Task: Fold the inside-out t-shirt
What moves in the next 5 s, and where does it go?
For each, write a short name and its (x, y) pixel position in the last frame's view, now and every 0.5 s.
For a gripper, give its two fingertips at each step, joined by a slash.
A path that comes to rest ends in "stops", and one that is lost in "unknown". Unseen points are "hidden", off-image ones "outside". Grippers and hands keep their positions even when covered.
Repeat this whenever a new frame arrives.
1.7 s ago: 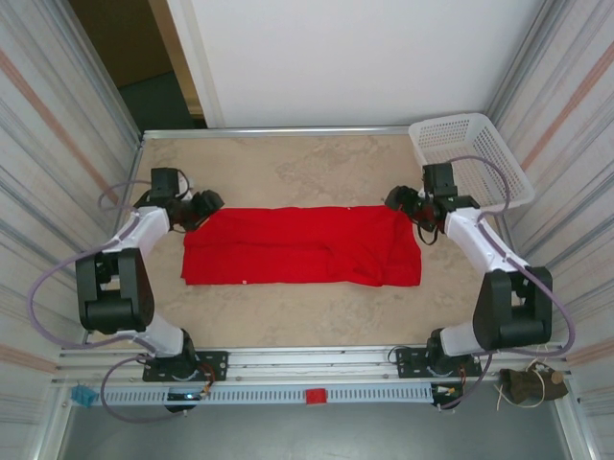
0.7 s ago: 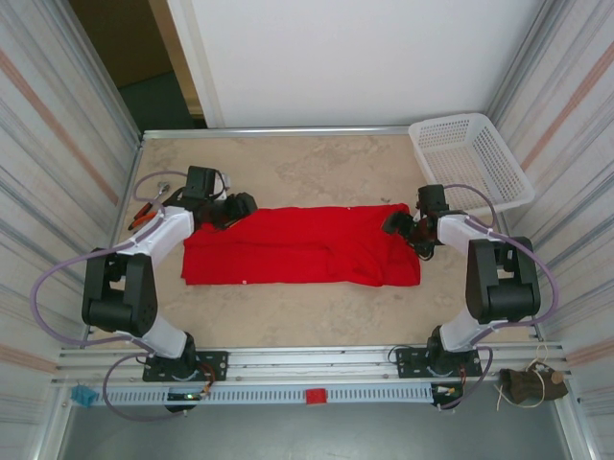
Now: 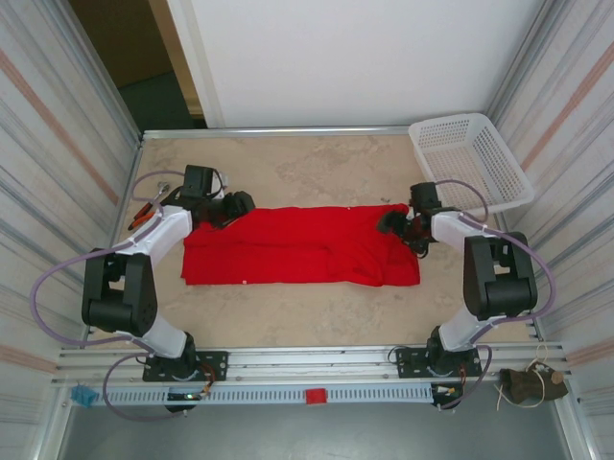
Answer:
red t-shirt: (306, 245) (304, 245) (305, 244) (318, 245) (333, 249) (313, 251) (286, 256) (260, 261) (255, 263) (255, 263) (271, 260)
robot's left gripper: (239, 215)/(253, 207) (239, 214)/(253, 206) (213, 216)/(227, 206) (226, 243)/(241, 235) (233, 244)/(250, 236) (208, 225)/(225, 215) (195, 214)/(209, 203) (185, 214)/(197, 201) (187, 212)/(198, 198) (215, 258)/(227, 244) (232, 239)/(246, 226)
robot's right gripper: (381, 229)/(405, 242) (373, 234)/(391, 243) (386, 238)/(386, 238) (402, 234)/(402, 234) (415, 220)/(415, 220) (367, 213)/(367, 213) (285, 216)/(285, 216) (220, 244)/(232, 244) (270, 220)/(295, 222) (295, 234)/(314, 238) (326, 237)/(326, 237)

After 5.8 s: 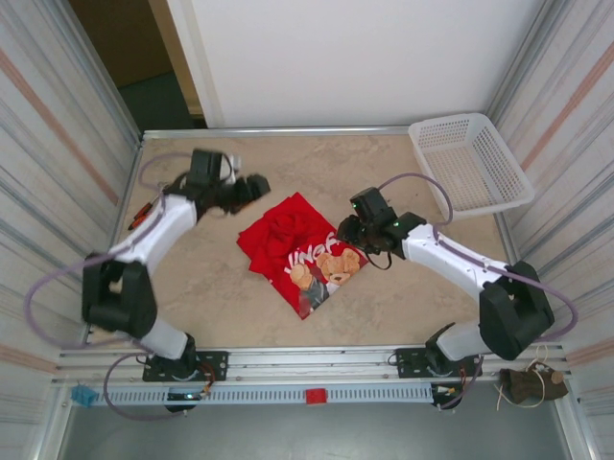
red t-shirt: (302, 254) (301, 255) (300, 256) (300, 256) (300, 256) (300, 256) (301, 246) (304, 238) (306, 237) (307, 242) (307, 245)
robot's left gripper: (254, 200)/(270, 190) (261, 241)/(276, 229) (251, 186)/(267, 177) (269, 239)/(284, 238) (279, 237)/(291, 236) (281, 216)/(281, 216) (261, 198)/(261, 198) (251, 200)/(252, 199) (248, 207)/(262, 200) (281, 273)/(295, 270) (272, 268)/(287, 264)
robot's right gripper: (342, 234)/(353, 239) (345, 264)/(351, 265) (335, 263)/(345, 266) (320, 213)/(336, 216) (307, 227)/(317, 229) (321, 214)/(321, 214) (323, 193)/(323, 193) (333, 183)/(338, 185) (340, 219)/(345, 222) (338, 267)/(338, 267) (340, 222)/(347, 225)

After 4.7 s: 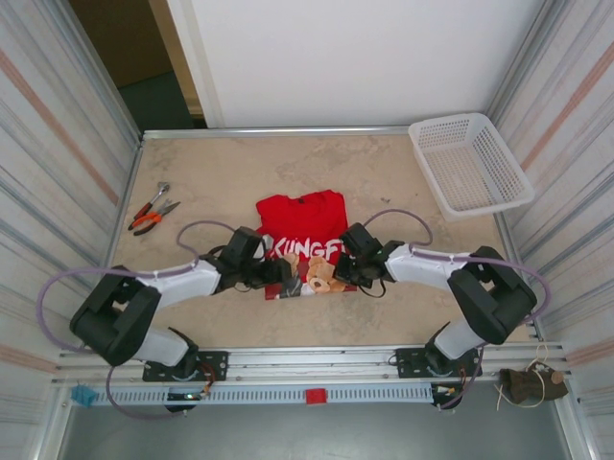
robot's left gripper: (277, 278)/(291, 274) (279, 268)/(293, 265) (282, 280)/(296, 277) (291, 280)/(292, 280) (286, 278)/(298, 275) (259, 198)/(273, 193) (267, 203)/(278, 200) (277, 185)/(277, 185) (263, 193)/(278, 189) (273, 197)/(273, 197) (275, 184)/(275, 184)
robot's right gripper: (339, 275)/(339, 275) (339, 179)/(353, 184) (328, 193)/(336, 196) (345, 185)/(345, 185) (347, 190)/(359, 196) (328, 249)/(331, 250) (309, 274)/(309, 274) stops

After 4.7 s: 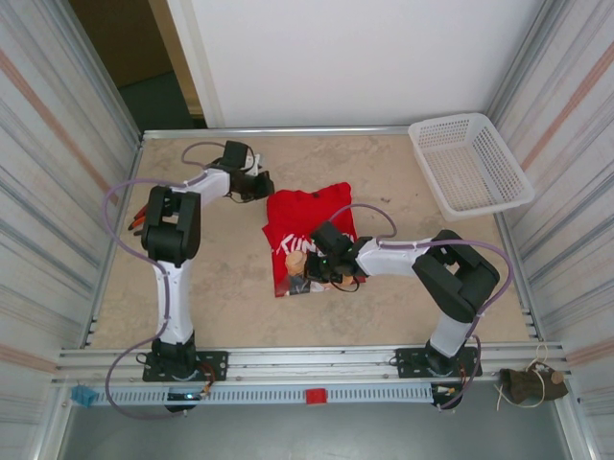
red t-shirt: (315, 241) (314, 241) (314, 241) (315, 241) (308, 254) (308, 254) (308, 254) (308, 254) (308, 254) (308, 254) (307, 241)
robot's left gripper: (274, 192)/(274, 192) (267, 189)/(276, 185) (269, 196)/(282, 192) (290, 274)/(303, 270) (273, 264)/(290, 259) (277, 222)/(291, 216) (272, 219)/(286, 213) (248, 207)/(264, 200) (261, 218)/(276, 212) (275, 218)/(289, 213) (283, 221)/(283, 221)
robot's right gripper: (307, 276)/(307, 276) (307, 276)/(307, 276) (339, 239)/(339, 239) (354, 277)/(354, 277) (366, 254)/(366, 254) (347, 205)/(347, 205) (346, 200)/(346, 200) (356, 191)/(369, 200) (338, 212)/(351, 220) (325, 213)/(337, 220) (331, 218)/(331, 218)

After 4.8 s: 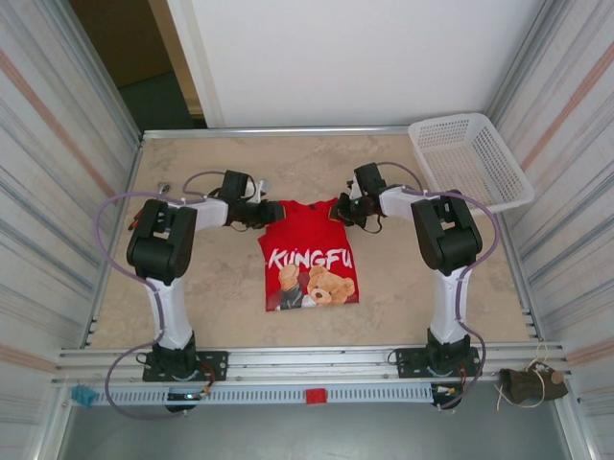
red t-shirt: (308, 255) (305, 214) (303, 172) (304, 205) (304, 214) (306, 219) (308, 227) stops
robot's left gripper: (280, 220)/(286, 217) (279, 205)/(279, 205) (270, 141)/(270, 141) (275, 198)/(275, 198) (272, 207)/(272, 207) (275, 126)/(275, 126) (280, 204)/(281, 204) (279, 207)/(279, 207) (278, 214)/(278, 214) (257, 196)/(276, 193) (283, 234)/(299, 229)
robot's right gripper: (330, 218)/(331, 219) (335, 205)/(335, 206) (330, 143)/(330, 143) (335, 202)/(336, 203) (335, 212)/(336, 212) (337, 127)/(337, 127) (343, 210)/(343, 210) (342, 205)/(343, 205) (340, 207)/(345, 209) (350, 197)/(351, 197) (346, 229)/(346, 229)

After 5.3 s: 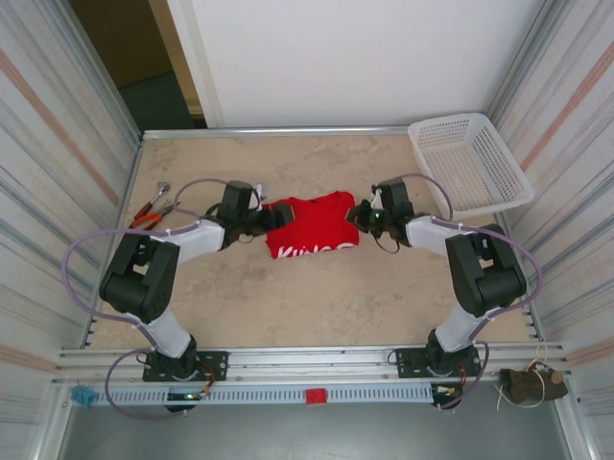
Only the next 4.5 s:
red t-shirt: (311, 225) (310, 225) (310, 225) (312, 225) (314, 224) (278, 201) (231, 178) (224, 181) stops
robot's left gripper: (276, 223)/(293, 217) (287, 210)/(302, 203) (264, 205)/(282, 198) (259, 235)/(279, 228) (287, 232)/(295, 229) (245, 180)/(245, 180) (201, 188)/(201, 188) (186, 173)/(216, 167) (185, 217)/(220, 218) (183, 222)/(214, 221)
robot's right gripper: (346, 217)/(346, 217) (335, 206)/(335, 206) (337, 198)/(339, 199) (337, 228)/(340, 230) (337, 228)/(340, 230) (337, 200)/(351, 208) (357, 224)/(376, 232) (384, 218)/(416, 229) (424, 211)/(459, 220) (416, 217)/(448, 222)

